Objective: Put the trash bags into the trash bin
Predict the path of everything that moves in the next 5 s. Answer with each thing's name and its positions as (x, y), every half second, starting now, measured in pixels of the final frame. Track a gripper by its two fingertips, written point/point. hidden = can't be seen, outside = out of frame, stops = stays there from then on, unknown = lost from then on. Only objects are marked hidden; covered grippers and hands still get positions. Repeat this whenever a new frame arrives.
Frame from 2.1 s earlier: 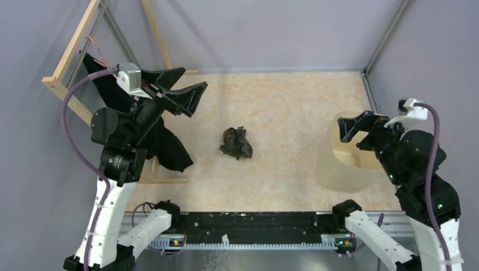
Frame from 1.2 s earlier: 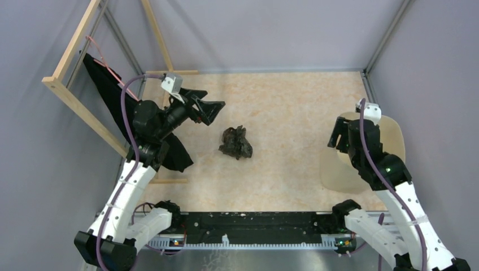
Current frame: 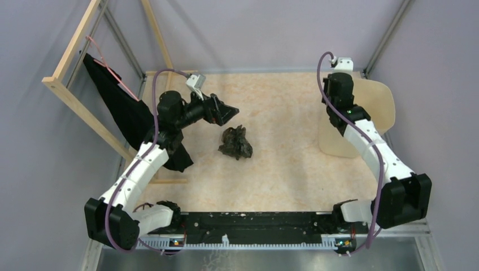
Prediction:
dark translucent trash bag: (236, 143) (236, 143) (234, 142) (234, 140) (250, 138) (262, 138) (263, 140) (257, 130) (249, 118) stops
robot's left gripper: (224, 103)/(238, 109) (222, 104)/(237, 109) (198, 97)/(217, 99) (208, 102)/(226, 104) (227, 115)/(242, 115) (250, 139)/(257, 138) (251, 140)/(252, 139) (235, 109)/(235, 109) (232, 109)/(232, 109) (235, 109)/(235, 109) (238, 110)/(238, 110)
robot's right gripper: (330, 90)/(332, 90) (313, 90)/(333, 90) (251, 145)/(264, 139) (242, 152)/(243, 151) (268, 140)/(268, 140) (276, 143)/(276, 143) (280, 142)/(280, 142) (293, 136)/(293, 136) (278, 139)/(290, 136) (260, 124)/(273, 127) (255, 123)/(267, 126)

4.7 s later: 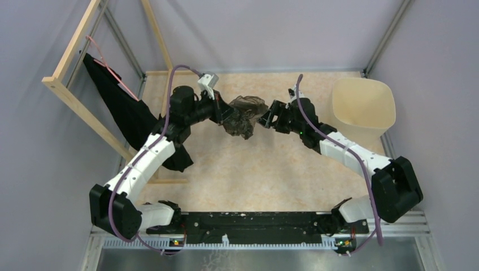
dark translucent trash bag: (244, 115) (246, 122) (254, 120) (264, 120) (264, 119) (257, 113) (307, 103) (282, 133) (269, 162) stops
robot's left gripper: (236, 109)/(236, 109) (240, 111)/(240, 111) (235, 108)/(235, 108) (229, 106)/(229, 106) (222, 104)/(222, 104) (205, 100)/(205, 100) (215, 100)/(232, 108) (213, 99)/(231, 107) (213, 101)/(231, 106) (238, 147)/(254, 151) (230, 172)/(245, 173)
robot's right gripper: (258, 120)/(270, 124) (256, 118)/(267, 121) (268, 130)/(268, 130) (295, 123)/(295, 123) (297, 120)/(297, 120) (293, 106)/(293, 106) (317, 87)/(317, 87) (253, 132)/(253, 132) (248, 152)/(259, 148) (287, 151)/(302, 145) (284, 157)/(299, 152)

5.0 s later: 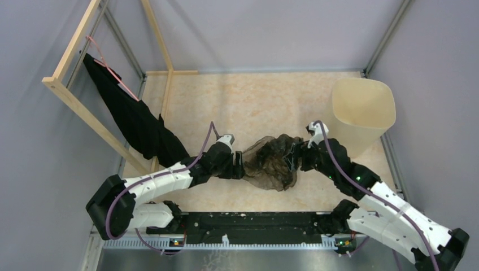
dark translucent trash bag: (271, 162) (267, 162) (260, 163) (257, 163) (255, 162) (253, 161) (257, 152) (258, 65) (255, 113) (245, 77) (244, 83)
robot's left gripper: (230, 172)/(245, 173) (240, 173)/(240, 173) (234, 174)/(234, 174) (227, 177)/(227, 177) (228, 177)/(228, 177) (229, 176)/(229, 176) (229, 171)/(229, 171) (242, 50)/(242, 50) (227, 166)/(227, 166) (181, 91)/(181, 91) (225, 172)/(225, 172)
robot's right gripper: (284, 157)/(299, 153) (282, 154)/(289, 152) (257, 169)/(271, 161) (280, 148)/(294, 144) (280, 156)/(284, 154) (271, 156)/(276, 155) (279, 148)/(279, 148) (287, 45)/(287, 45) (277, 155)/(277, 155) (328, 77)/(328, 77) (283, 168)/(283, 168)

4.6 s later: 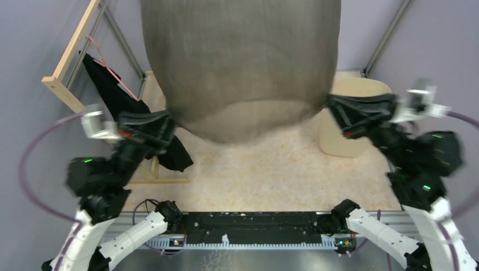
dark translucent trash bag: (242, 54) (245, 94) (248, 134) (243, 118) (245, 135) (246, 139) (240, 140) (224, 155) (232, 159) stops
cream plastic trash bin: (357, 118) (357, 118) (357, 118) (357, 118) (357, 118) (357, 118) (357, 118) (357, 118) (357, 118) (351, 118) (332, 120)
robot's left gripper: (188, 105)/(188, 105) (228, 162)/(228, 162) (231, 119)/(231, 119) (208, 109)/(208, 109) (215, 162)/(215, 162) (211, 96)/(211, 96) (190, 147)/(190, 147) (199, 118)/(199, 118) (218, 119)/(218, 119) (207, 117)/(207, 117) (205, 117)/(205, 117)
robot's right gripper: (316, 93)/(316, 93) (282, 150)/(282, 150) (272, 121)/(272, 121) (292, 113)/(292, 113) (284, 165)/(284, 165) (290, 93)/(290, 93) (285, 142)/(285, 142) (274, 137)/(274, 137) (300, 112)/(318, 108) (321, 94)/(340, 95) (320, 109)/(320, 109)

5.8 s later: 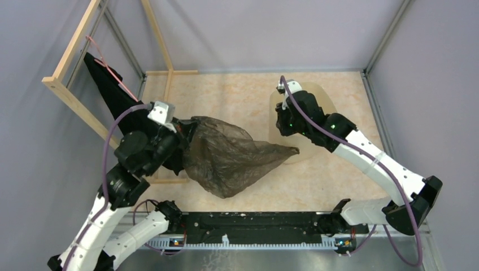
dark translucent trash bag: (230, 156) (230, 158) (231, 157) (231, 154) (232, 151) (232, 131) (229, 123) (235, 116) (265, 106) (292, 102) (302, 100)
robot's left gripper: (200, 120)/(200, 120) (205, 131)/(205, 131) (210, 126)/(210, 126) (212, 125)/(212, 125) (223, 142)/(223, 142) (234, 158)/(234, 158) (237, 155)/(237, 155) (232, 157)/(239, 164) (223, 164)/(227, 180) (217, 123)/(222, 149) (246, 94)/(259, 102)
robot's right gripper: (277, 124)/(278, 124) (256, 120)/(274, 109) (234, 165)/(240, 148) (242, 149)/(252, 141) (246, 127)/(246, 127) (234, 108)/(234, 108) (225, 104)/(225, 104) (229, 96)/(229, 96) (275, 72)/(275, 72) (318, 68)/(318, 68) (336, 63)/(336, 63)

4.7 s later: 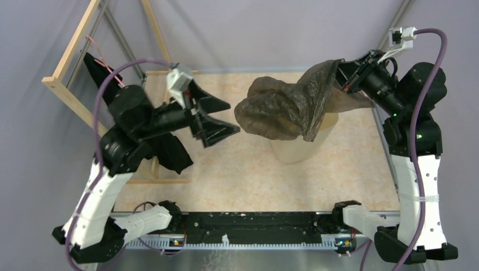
dark translucent trash bag: (298, 102) (305, 100) (310, 104) (314, 107) (311, 108) (310, 109) (313, 111) (318, 114) (317, 113) (306, 115) (290, 121)
cream plastic trash bin: (302, 122) (302, 122) (302, 122) (302, 122) (302, 122) (302, 122) (301, 122) (300, 122) (296, 122) (290, 122) (285, 123)
robot's left gripper: (231, 105)/(240, 125) (253, 85)/(264, 91) (305, 110)/(314, 115) (298, 103)/(314, 110) (257, 82)/(277, 93) (260, 127)/(276, 127) (282, 108)/(285, 108) (297, 110)/(297, 110) (289, 111)/(298, 112) (258, 98)/(276, 104) (228, 118)/(247, 125)
robot's right gripper: (327, 63)/(327, 63) (337, 66)/(337, 66) (324, 72)/(324, 72) (320, 72)/(320, 72) (321, 72)/(321, 72) (319, 74)/(319, 74) (320, 75)/(320, 75) (309, 87)/(309, 87) (308, 88)/(308, 88) (292, 94)/(292, 94) (265, 117)/(265, 117)

